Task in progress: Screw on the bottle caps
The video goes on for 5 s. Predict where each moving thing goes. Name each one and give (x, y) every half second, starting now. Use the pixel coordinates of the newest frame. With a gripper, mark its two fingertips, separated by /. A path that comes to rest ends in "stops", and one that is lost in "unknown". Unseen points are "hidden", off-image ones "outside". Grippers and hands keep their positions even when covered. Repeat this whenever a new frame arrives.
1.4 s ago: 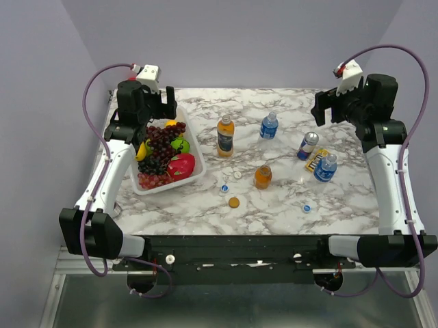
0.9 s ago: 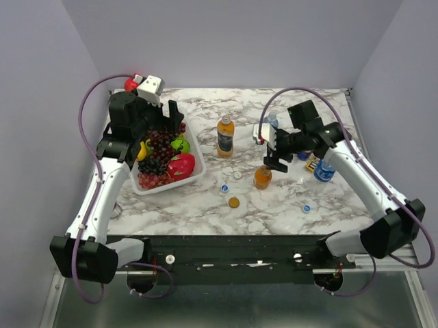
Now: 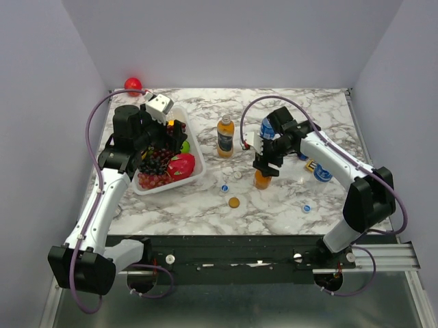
small orange juice bottle: (263, 177) (254, 173) (246, 170) (237, 166) (231, 165) (221, 163) (186, 148) (169, 143) (184, 155) (199, 168) (216, 182)
orange bottle cap: (234, 202) (234, 202) (234, 202) (234, 202) (234, 202) (234, 202) (234, 202) (234, 202) (240, 188) (246, 174) (250, 165)
robot's left gripper: (166, 124)/(187, 135) (175, 131)/(194, 145) (221, 162)/(229, 186) (235, 160)/(242, 184) (237, 162)/(243, 181) (220, 164)/(225, 177) (186, 152)/(196, 161) (170, 148)/(183, 155) (169, 149)/(182, 156) (179, 157)/(190, 166) (219, 183)/(223, 197)
robot's right gripper: (263, 176)/(264, 158) (264, 174)/(264, 167) (257, 162)/(256, 152) (243, 160)/(242, 151) (240, 164)/(238, 155) (257, 163)/(259, 140) (243, 205)/(237, 186) (237, 207)/(231, 192) (236, 210)/(231, 197) (242, 199)/(238, 190) (251, 170)/(250, 157)

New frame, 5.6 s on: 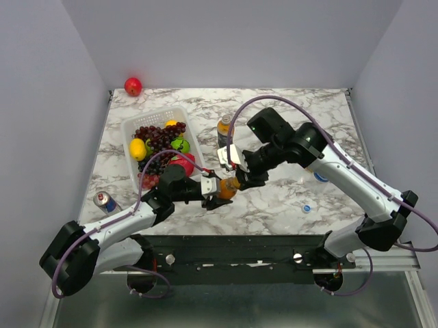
small orange juice bottle: (228, 188) (228, 188) (227, 187) (227, 186) (226, 185) (224, 183) (225, 182) (228, 182) (228, 181) (225, 179) (224, 177)
orange bottle cap: (237, 182) (234, 181) (233, 180) (232, 180) (231, 179) (228, 176) (229, 175) (232, 175) (232, 173) (229, 171) (228, 170)
robot's left gripper: (232, 186)/(233, 201) (231, 186)/(233, 201) (231, 185)/(233, 200) (230, 184)/(233, 199) (228, 182)/(232, 196) (225, 182)/(230, 195) (227, 180)/(231, 194) (231, 181)/(234, 195) (232, 181)/(234, 195) (230, 178)/(233, 191) (228, 176)/(232, 189)
robot's right gripper: (239, 188)/(236, 176) (235, 185)/(232, 174) (235, 186)/(232, 174) (234, 186)/(230, 175) (231, 184)/(229, 173) (230, 184)/(229, 171) (234, 185)/(233, 165) (243, 180)/(239, 151) (236, 189)/(226, 163) (238, 190)/(227, 164) (240, 189)/(232, 162)

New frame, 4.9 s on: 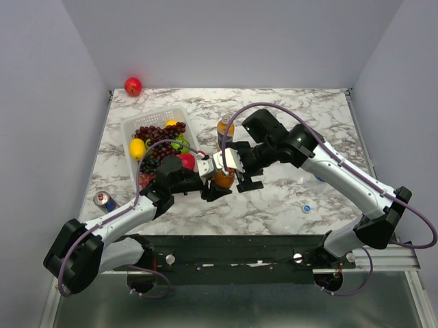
small orange juice bottle: (224, 178) (223, 175) (224, 174) (224, 174) (224, 174) (223, 173) (225, 174) (228, 177) (225, 174) (219, 160) (226, 172)
robot's left gripper: (228, 176)/(232, 190) (226, 173)/(230, 187) (228, 174)/(230, 188) (229, 174)/(232, 186) (229, 173)/(232, 186) (223, 174)/(226, 187) (226, 172)/(227, 187) (226, 177)/(226, 192) (226, 174)/(227, 189) (218, 163)/(224, 177) (223, 174)/(225, 189)
robot's right gripper: (239, 189)/(229, 162) (248, 191)/(242, 165) (231, 185)/(223, 159) (232, 186)/(224, 160) (234, 185)/(229, 158) (252, 178)/(249, 153) (242, 182)/(232, 157) (236, 181)/(228, 161) (232, 178)/(228, 166) (225, 167)/(227, 156) (244, 168)/(241, 145)

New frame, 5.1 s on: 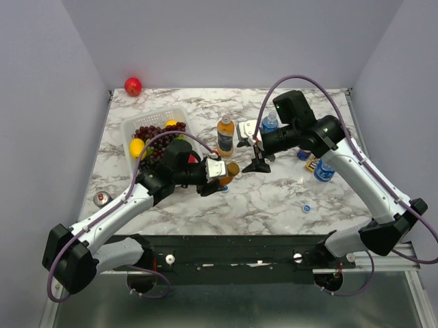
small orange juice bottle: (227, 175) (229, 174) (228, 172) (227, 164) (227, 160) (239, 150) (314, 117) (338, 141) (348, 163) (353, 176) (355, 176)
orange bottle cap: (233, 169) (235, 169) (234, 166) (232, 156) hidden hidden hidden hidden hidden hidden hidden
robot's left gripper: (225, 173)/(226, 188) (226, 173)/(228, 188) (227, 172)/(228, 187) (225, 166)/(230, 179) (227, 163)/(233, 175) (222, 157)/(234, 176) (220, 157)/(232, 175) (221, 155)/(233, 174) (222, 156)/(234, 174) (223, 156)/(234, 173) (223, 149)/(235, 167)
robot's right gripper: (242, 170)/(238, 147) (238, 176)/(231, 157) (236, 174)/(232, 163) (229, 162)/(232, 153) (222, 157)/(227, 147) (232, 146)/(236, 137) (306, 108)/(314, 101) (340, 126)/(351, 125) (353, 150)/(364, 150) (353, 167)/(364, 167) (355, 166)/(366, 165)

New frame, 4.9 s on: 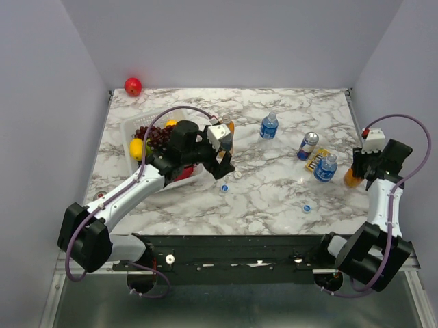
blue-label water bottle: (325, 169) (325, 169) (325, 169) (325, 169) (325, 169) (325, 169) (317, 167) (295, 156) (290, 149) (270, 147) (260, 157)
robot's left gripper: (223, 150)/(235, 168) (222, 148)/(234, 166) (222, 148)/(234, 167) (220, 147)/(233, 165) (221, 149)/(233, 168) (220, 151)/(232, 169) (236, 152)/(245, 173) (268, 152)/(276, 175) (277, 153)/(285, 172) (264, 154)/(270, 168) (248, 163)/(251, 179)
robot's right gripper: (355, 166)/(366, 166) (354, 166)/(365, 166) (350, 167)/(368, 166) (355, 145)/(382, 140) (325, 163)/(343, 151) (318, 164)/(331, 155) (317, 154)/(323, 150) (296, 139)/(300, 135) (293, 134)/(297, 130) (296, 122)/(305, 112) (301, 193)/(304, 178)

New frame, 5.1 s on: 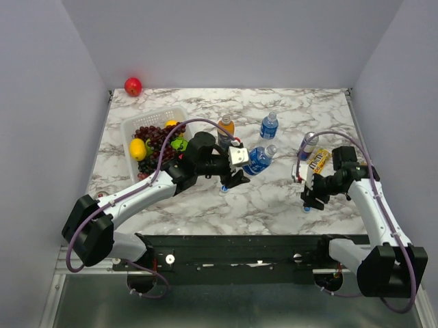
blue-label water bottle: (259, 160) (259, 160) (259, 160) (257, 161) (255, 166) (251, 173) (248, 178) (247, 179) (245, 177) (241, 171) (237, 165)
blue and white bottle cap: (307, 208) hidden hidden hidden hidden hidden (268, 167) (265, 171) (261, 169) (258, 165) hidden
robot's left gripper: (248, 164)/(251, 180) (247, 166)/(250, 181) (247, 166)/(250, 182) (246, 166)/(250, 181) (243, 174)/(245, 189) (242, 177)/(243, 193) (240, 177)/(241, 194) (238, 179)/(239, 195) (237, 178)/(239, 194) (231, 167)/(236, 182) (226, 165)/(233, 179)
robot's right gripper: (304, 205)/(306, 189) (308, 214)/(308, 198) (307, 213)/(306, 198) (305, 211)/(305, 202) (294, 176)/(294, 167) (268, 177)/(266, 167) (267, 172)/(266, 162) (264, 178)/(262, 169) (260, 176)/(258, 167) (253, 164)/(255, 156) (247, 157)/(252, 152)

